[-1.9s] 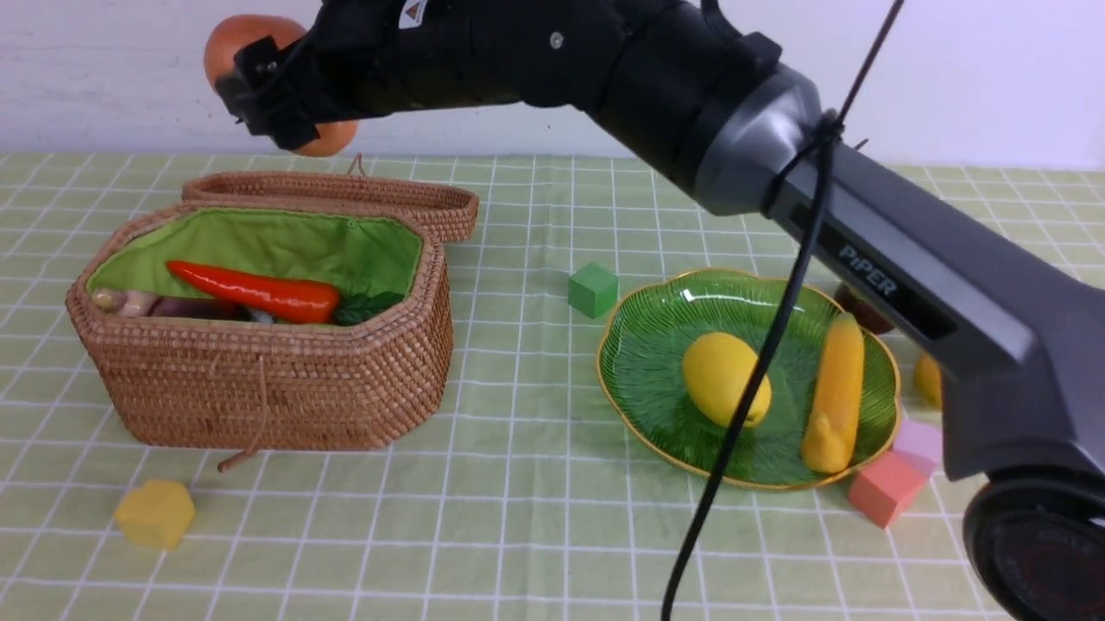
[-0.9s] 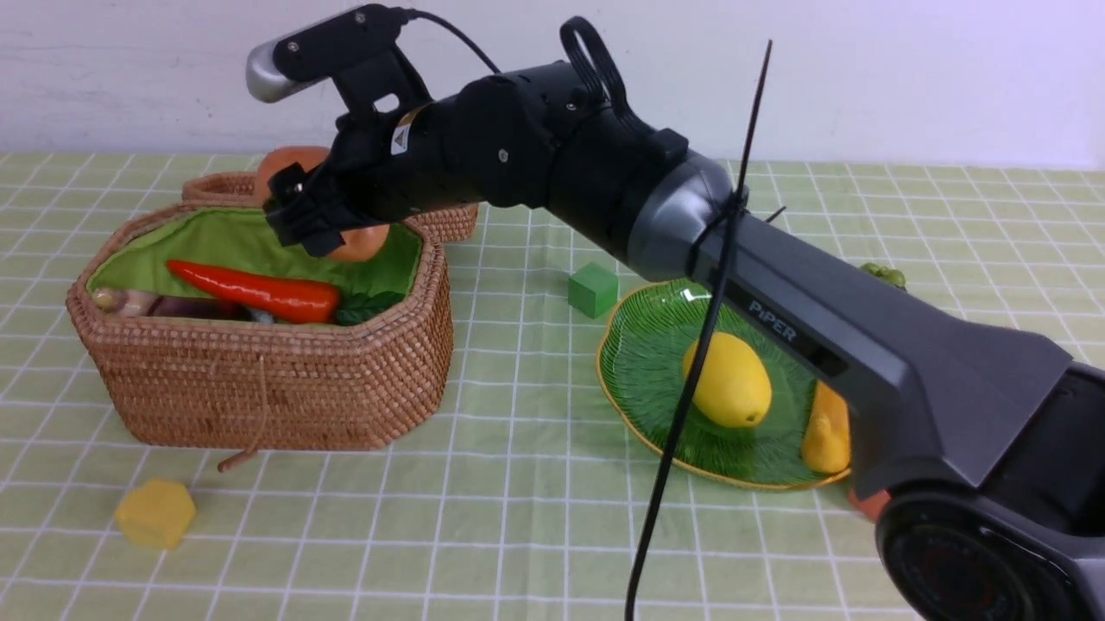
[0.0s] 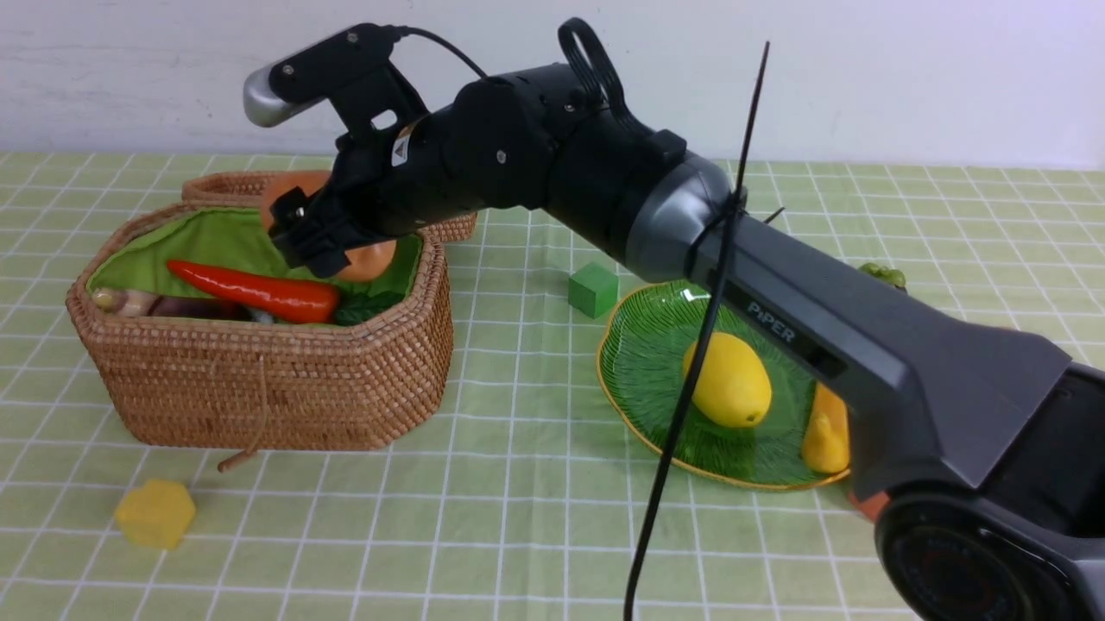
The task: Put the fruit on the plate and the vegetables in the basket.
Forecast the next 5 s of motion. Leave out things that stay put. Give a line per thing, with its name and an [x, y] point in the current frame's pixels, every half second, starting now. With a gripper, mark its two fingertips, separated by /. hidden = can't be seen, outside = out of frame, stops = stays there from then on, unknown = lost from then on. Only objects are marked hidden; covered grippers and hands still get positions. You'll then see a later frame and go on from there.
brown potato: [330, 226] [311, 266] [342, 304] [341, 316] [340, 329] [338, 342] stops
robot's left gripper: outside outside outside outside outside outside outside outside [33, 471]/[41, 480] stops
robot's right gripper: [286, 239]/[360, 187] [270, 276]/[343, 231] [306, 321]/[369, 273] [278, 290]/[346, 248] [264, 276]/[337, 237] [279, 266]/[349, 215] [330, 303]/[363, 275] [626, 62]/[626, 62] [1079, 291]/[1084, 291] [967, 336]/[1052, 380] [947, 381]/[1010, 415]

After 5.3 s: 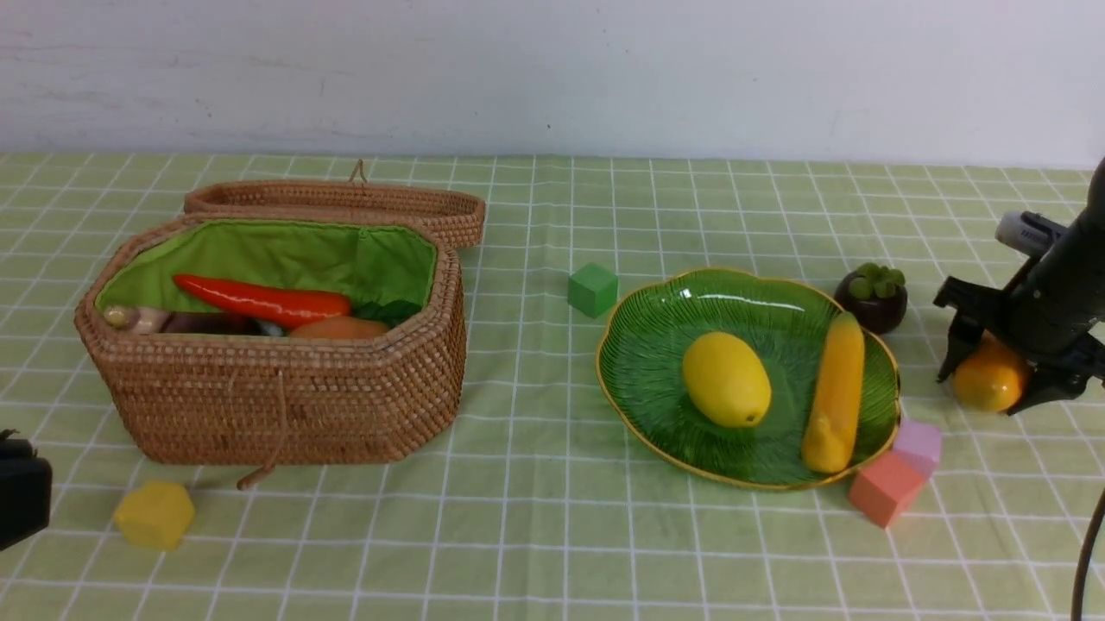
orange mango: [989, 371] [1034, 262] [810, 338] [796, 342] [770, 353] stops
yellow lemon: [727, 379] [727, 379] [727, 379] [727, 379] [698, 382] stops
yellow banana: [836, 393] [836, 393] [836, 393] [836, 393] [800, 416] stops
robot's left gripper: [32, 477]/[41, 487] [32, 478]/[40, 487] [24, 448]/[33, 457] [23, 436]/[32, 446] [21, 417]/[32, 428] outside outside outside stops
robot's right gripper: [946, 372]/[1008, 402] [974, 268]/[1051, 288] [761, 348]/[831, 345] [748, 347]/[820, 346] [793, 280]/[872, 274] [1064, 276]/[1065, 276] outside outside outside outside outside

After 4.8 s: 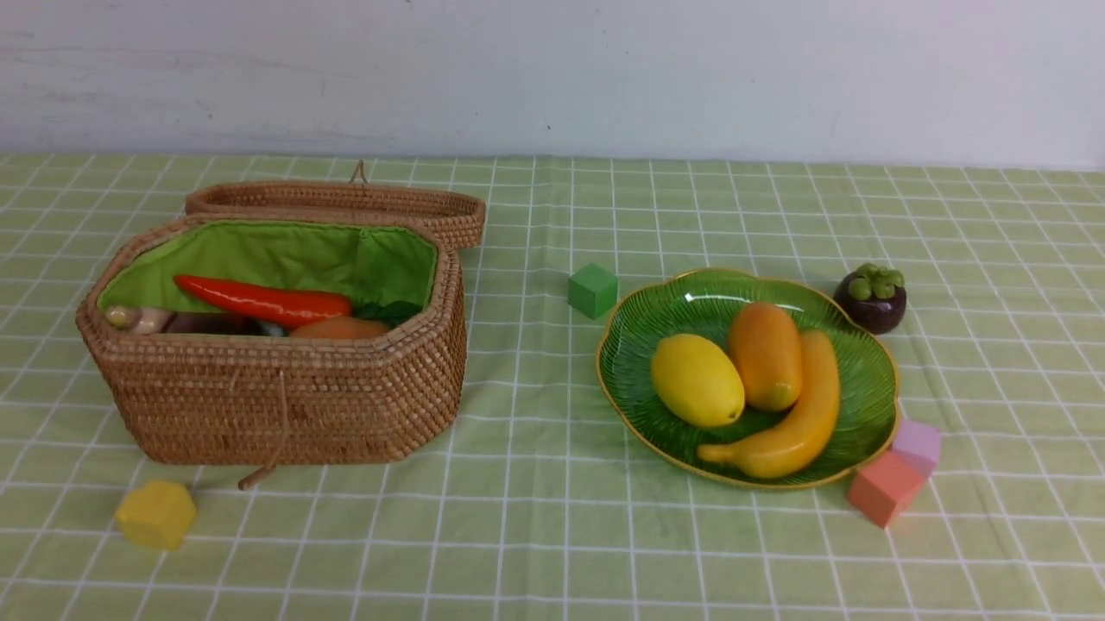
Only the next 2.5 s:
robot's left gripper: outside outside [21, 584]/[21, 584] outside stops

